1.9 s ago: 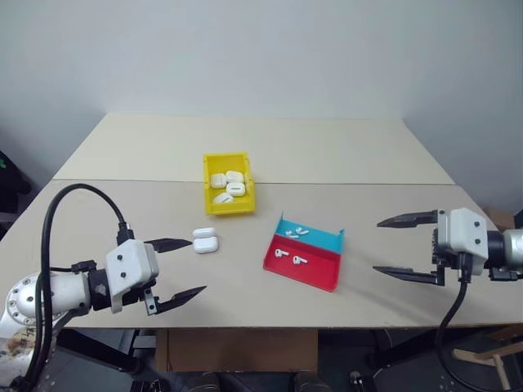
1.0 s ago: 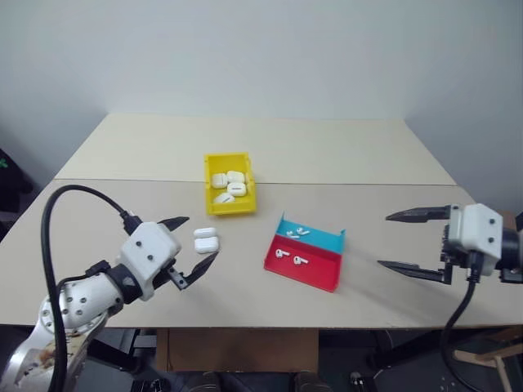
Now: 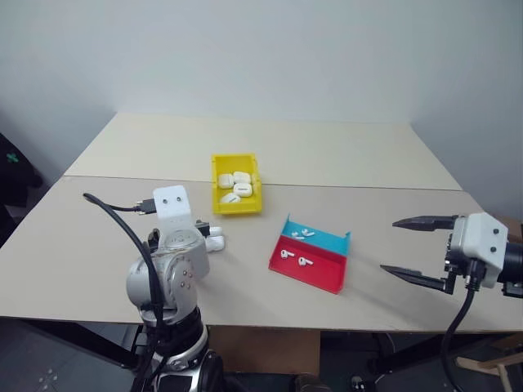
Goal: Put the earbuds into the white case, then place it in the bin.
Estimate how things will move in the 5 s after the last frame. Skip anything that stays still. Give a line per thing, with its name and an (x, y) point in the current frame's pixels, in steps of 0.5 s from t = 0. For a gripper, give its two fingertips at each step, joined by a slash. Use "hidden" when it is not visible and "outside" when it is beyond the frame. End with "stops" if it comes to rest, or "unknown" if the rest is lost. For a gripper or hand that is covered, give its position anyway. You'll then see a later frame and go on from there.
white earbud charging case: (212, 239) hidden (212, 241) hidden hidden (218, 240) hidden hidden hidden hidden (201, 200)
left gripper: (160, 231)/(203, 226) (195, 238)/(236, 235) (208, 221)/(254, 218) (211, 228)/(255, 227) (202, 239)/(243, 238) (198, 241)/(231, 241) (200, 241)/(232, 241) (201, 244)/(233, 243) (202, 244)/(234, 243) (205, 244)/(232, 243) (192, 213)/(216, 213)
right gripper: (391, 225)/(380, 265) (392, 229)/(379, 269) (392, 232)/(378, 271) (393, 232)/(379, 271) (394, 235)/(379, 274) (396, 235)/(380, 274) (398, 236)/(382, 275) (401, 238)/(385, 277) (402, 238)/(386, 278) (403, 238)/(386, 278) (404, 234)/(386, 273)

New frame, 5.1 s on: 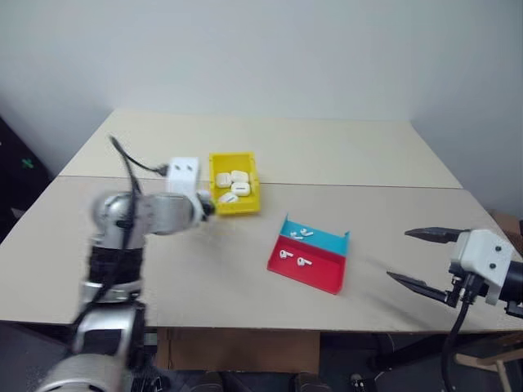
white earbud charging case: (201, 200) (239, 178) (245, 236) (223, 256) (213, 266) (213, 271) (213, 276) (214, 277) (215, 278) stops
left gripper: (188, 206)/(212, 206) (232, 178)/(255, 192) (246, 223)/(257, 259) (227, 241)/(235, 279) (219, 251)/(225, 289) (220, 254)/(225, 295) (221, 258)/(226, 301) (222, 260)/(227, 303) (223, 261)/(228, 304) stops
right gripper: (404, 233)/(387, 272) (404, 224)/(385, 263) (380, 225)/(365, 266) (321, 238)/(320, 277) (296, 237)/(298, 263) (295, 241)/(298, 265) (295, 244)/(298, 267) (296, 247)/(299, 268) (299, 251)/(301, 268) stops

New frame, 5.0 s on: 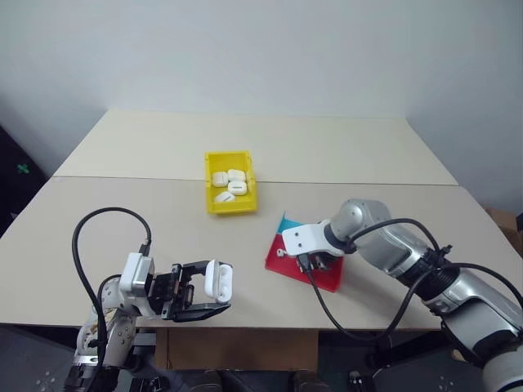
white earbud charging case: (218, 281) (220, 282) (220, 275) (227, 258) (248, 237) (269, 216) (270, 219) (271, 223) (271, 227) (272, 231) (273, 233)
white earbud: hidden hidden hidden (298, 227) (295, 208) (292, 189) (287, 199) (282, 205) (279, 212) (279, 216) (279, 224)
left gripper: (226, 264)/(231, 305) (226, 265)/(232, 305) (226, 259)/(233, 300) (232, 242)/(240, 282) (251, 224)/(261, 261) (270, 205)/(282, 239) (271, 208)/(282, 244) (272, 211)/(283, 250) (273, 214)/(284, 254) (274, 217)/(284, 257) (274, 218)/(284, 259)
right gripper: (300, 255)/(302, 266) (300, 256)/(301, 264) (299, 246)/(298, 254) (296, 223)/(292, 231) (295, 202)/(288, 214) (293, 181)/(284, 196) (288, 191)/(280, 206) (284, 197)/(276, 213) (281, 203)/(273, 219) (281, 208)/(274, 224) (282, 210)/(275, 229)

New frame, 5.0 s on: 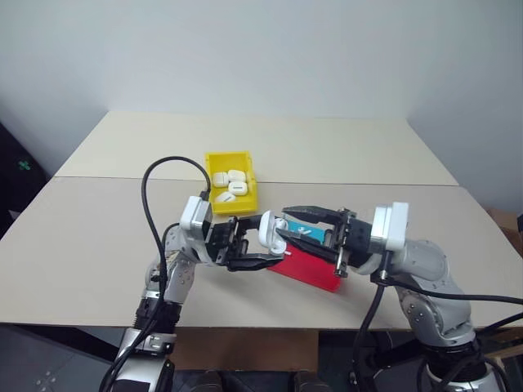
white earbud charging case: (273, 233) (243, 257) (237, 269) (238, 269) (239, 269) (239, 269) (239, 269) (239, 269) (239, 269) (244, 256) (261, 233)
white earbud: (279, 224) (248, 249) (243, 261) (243, 261) (244, 261) (244, 261) (244, 261) (244, 261) (244, 261) (249, 247) (266, 225)
white earbud: (303, 231) (302, 230) (306, 231) (302, 231) (302, 231) (302, 231) (302, 231) hidden hidden hidden (340, 149)
left gripper: (274, 218)/(284, 259) (247, 241)/(252, 281) (241, 252)/(248, 292) (242, 252)/(249, 292) (243, 252)/(250, 291) (244, 252)/(251, 291) (244, 252)/(251, 291) (244, 252)/(251, 291) (244, 252)/(251, 291) (247, 240)/(256, 278) (263, 218)/(274, 256)
right gripper: (282, 210)/(275, 229) (323, 175)/(314, 192) (307, 204)/(307, 217) (301, 215)/(302, 229) (300, 221)/(301, 234) (299, 224)/(301, 236) (299, 225)/(301, 236) (300, 227)/(301, 234) (300, 227)/(301, 234) (312, 181)/(308, 190) (341, 145)/(331, 156)

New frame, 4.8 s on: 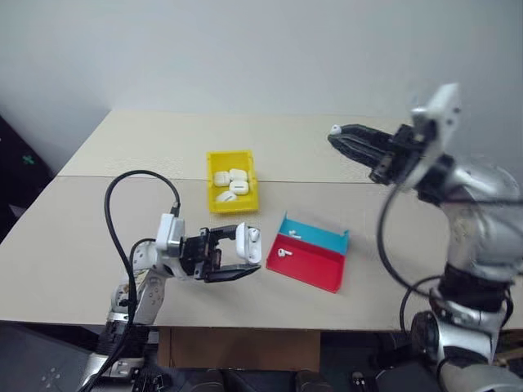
white earbud charging case: (248, 243) (279, 216) (283, 217) (287, 218) (289, 219) (290, 219) (290, 219) (303, 218) (315, 218) (301, 210) (266, 183)
white earbud: (254, 235) (284, 209) (289, 210) (293, 210) (296, 211) (296, 211) (297, 212) hidden hidden hidden hidden
white earbud: (336, 131) (346, 177) (328, 194) (309, 211) (297, 222) (297, 224) (297, 226) hidden hidden hidden hidden
left gripper: (252, 228)/(261, 266) (280, 203)/(292, 240) (284, 205)/(296, 241) (288, 206)/(299, 242) (291, 207)/(302, 243) (291, 207)/(302, 243) (292, 207)/(302, 243) (303, 205)/(313, 241) (314, 203)/(325, 239) (298, 197)/(311, 229) (259, 177)/(276, 196)
right gripper: (337, 127)/(328, 137) (347, 172)/(336, 185) (329, 189)/(319, 202) (311, 206)/(302, 218) (301, 216)/(292, 229) (300, 218)/(292, 231) (299, 219)/(293, 233) (296, 217)/(292, 227) (294, 215)/(292, 221) (302, 215)/(301, 219) (320, 215)/(319, 218)

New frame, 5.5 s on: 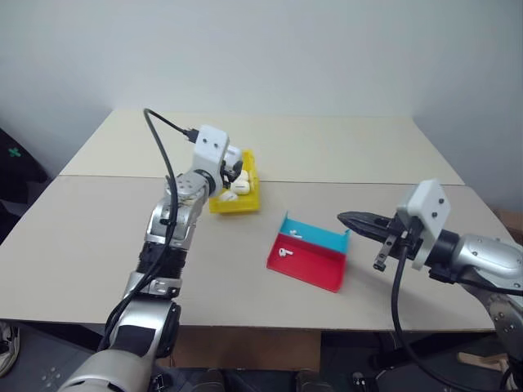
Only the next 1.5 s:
white earbud charging case: (231, 156) (232, 171) (232, 185) (233, 190)
left gripper: (221, 158)/(242, 163) (221, 174)/(242, 186) (221, 190)/(240, 212) (212, 210)/(226, 239)
right gripper: (338, 215)/(337, 217) (355, 224)/(353, 227) (372, 244)/(371, 247) (388, 259)/(387, 261)

